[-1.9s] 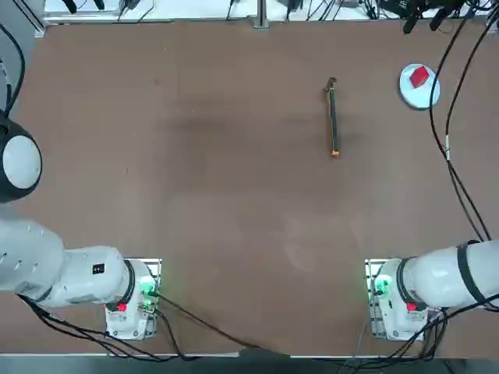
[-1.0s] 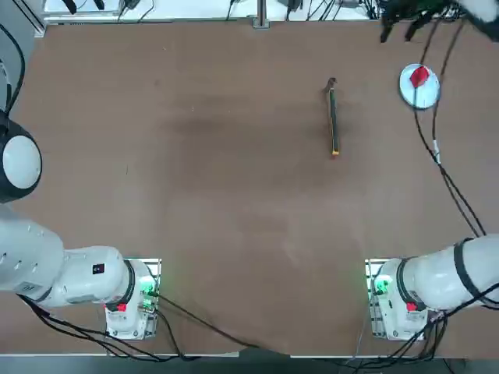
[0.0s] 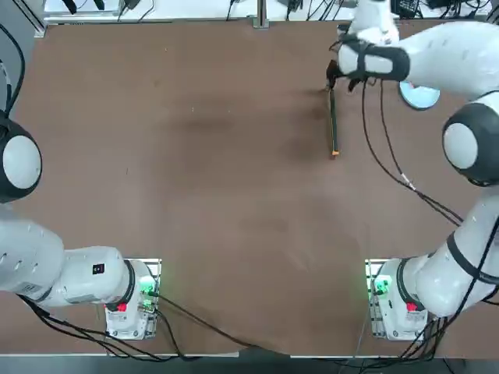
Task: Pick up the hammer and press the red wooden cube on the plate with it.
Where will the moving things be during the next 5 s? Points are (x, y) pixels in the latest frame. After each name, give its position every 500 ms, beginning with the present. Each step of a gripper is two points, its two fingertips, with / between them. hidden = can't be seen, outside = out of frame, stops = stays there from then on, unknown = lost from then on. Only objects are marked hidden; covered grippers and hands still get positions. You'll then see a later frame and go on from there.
hammer with green and orange handle: (333, 117) (333, 117) (333, 117) (332, 114) (365, 101) (410, 86) (436, 85) (436, 94) (430, 92) (442, 76) (434, 86)
right gripper: (330, 90)/(349, 91) (326, 97)/(345, 99) (325, 103)/(339, 104) (328, 104)/(336, 104) (361, 90)/(368, 91) (404, 73)/(411, 74) (430, 72)/(437, 73) (430, 84)/(437, 85) (424, 80)/(431, 81) (434, 62)/(441, 62) (427, 76)/(435, 76)

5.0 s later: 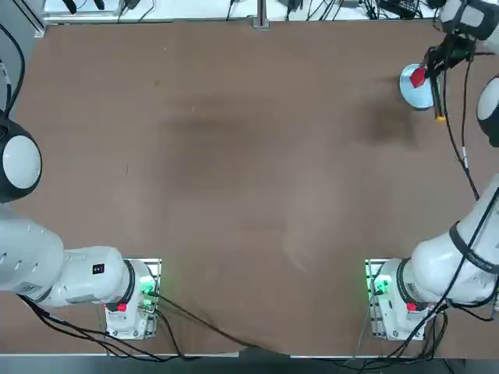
hammer with green and orange handle: (434, 86) (428, 87) (429, 86) (431, 85) (432, 84) (414, 71) (366, 80) (341, 95) (337, 105) (336, 109) (335, 111)
right gripper: (427, 76)/(435, 76) (422, 77)/(430, 77) (423, 76)/(430, 76) (423, 75)/(431, 75) (424, 74)/(432, 73) (406, 60)/(413, 60) (360, 70)/(367, 70) (336, 86)/(343, 86) (332, 95)/(339, 95) (331, 100)/(338, 100) (330, 102)/(339, 102)

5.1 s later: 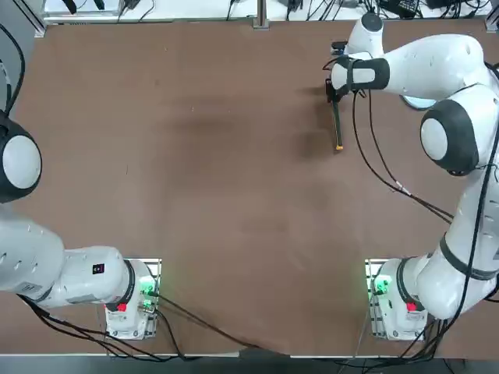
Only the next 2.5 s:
right gripper: (330, 103)/(339, 102) (325, 95)/(344, 94) (346, 65)/(366, 65) (377, 39)/(400, 37) (402, 25)/(428, 22) (412, 19)/(440, 17)

